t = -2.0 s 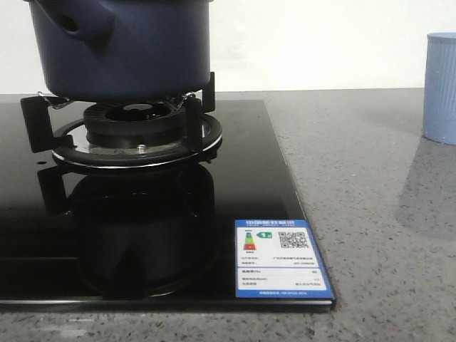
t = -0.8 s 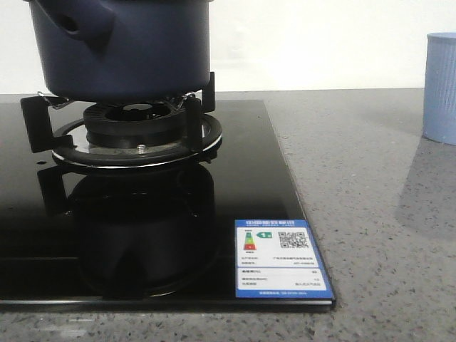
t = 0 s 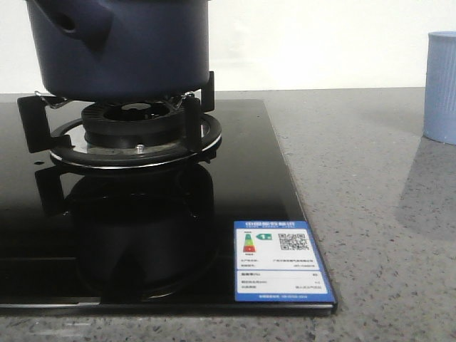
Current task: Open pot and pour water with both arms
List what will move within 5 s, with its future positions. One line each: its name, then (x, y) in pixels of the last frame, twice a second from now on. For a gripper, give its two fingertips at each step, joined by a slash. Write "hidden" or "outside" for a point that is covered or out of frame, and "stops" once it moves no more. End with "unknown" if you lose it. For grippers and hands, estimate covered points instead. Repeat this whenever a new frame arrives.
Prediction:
right black gripper: outside outside outside outside outside outside outside outside (443, 80)/(455, 77) (436, 86)/(455, 82) (427, 100)/(455, 95)

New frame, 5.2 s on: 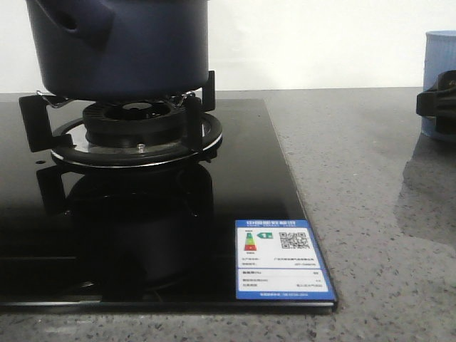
light blue ribbed cup: (453, 86) (451, 85) (449, 85) (415, 42) (360, 1) hidden hidden hidden hidden hidden hidden
right black gripper: (423, 107)/(455, 101) (420, 90)/(455, 85) (418, 88)/(455, 84) (399, 56)/(455, 53) outside outside outside outside outside outside outside

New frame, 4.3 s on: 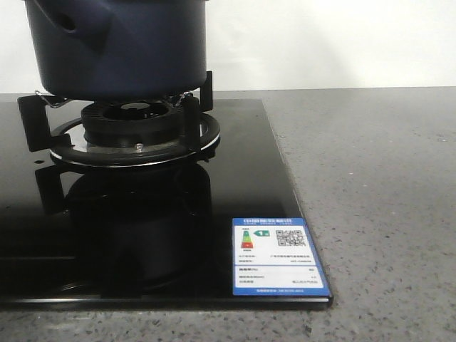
light blue ribbed cup: hidden hidden hidden hidden (447, 43) (430, 57) (431, 68) (435, 65) (429, 71) (426, 78) (426, 80)
right black gripper: outside outside outside outside (433, 38)/(455, 38) (397, 57)/(455, 56) (398, 72)/(455, 70) (402, 69)/(455, 68) (394, 78)/(455, 76) (389, 86)/(455, 83) (409, 86)/(455, 86)

